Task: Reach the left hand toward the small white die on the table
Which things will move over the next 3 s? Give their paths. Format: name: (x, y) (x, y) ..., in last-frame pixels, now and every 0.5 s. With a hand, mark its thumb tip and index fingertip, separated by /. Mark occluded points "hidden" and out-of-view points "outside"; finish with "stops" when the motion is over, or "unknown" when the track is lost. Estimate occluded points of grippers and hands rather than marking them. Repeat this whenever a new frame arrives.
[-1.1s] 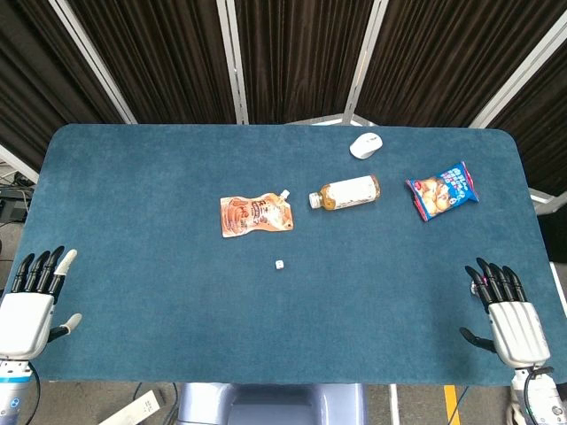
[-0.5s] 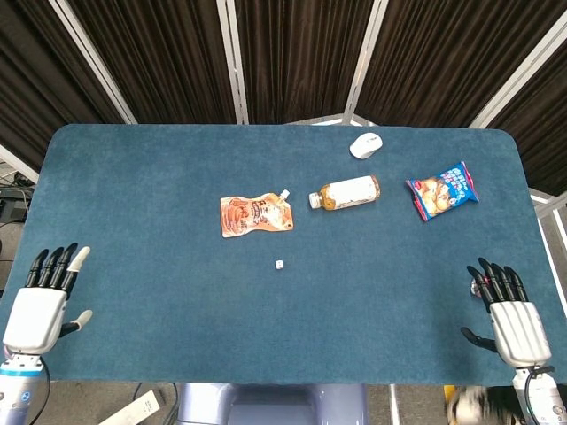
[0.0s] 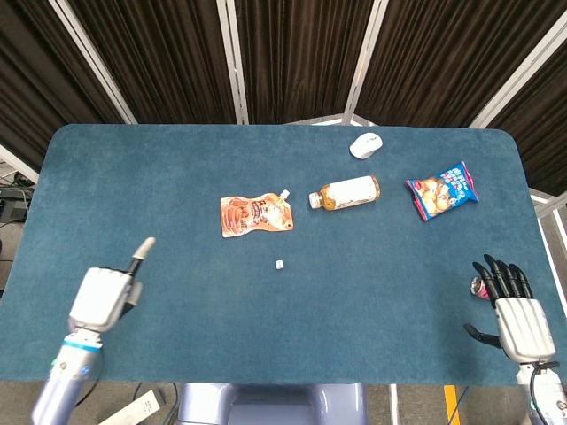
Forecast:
left robot hand: (139, 284)/(152, 239) (212, 282)/(231, 245) (260, 287)/(279, 255) (266, 290)/(283, 262) (263, 293)/(280, 265) (266, 301)/(284, 274) (255, 299)/(276, 263)
right robot hand: (464, 325)/(474, 263) (478, 319)/(493, 256) (487, 318)/(507, 255) stops

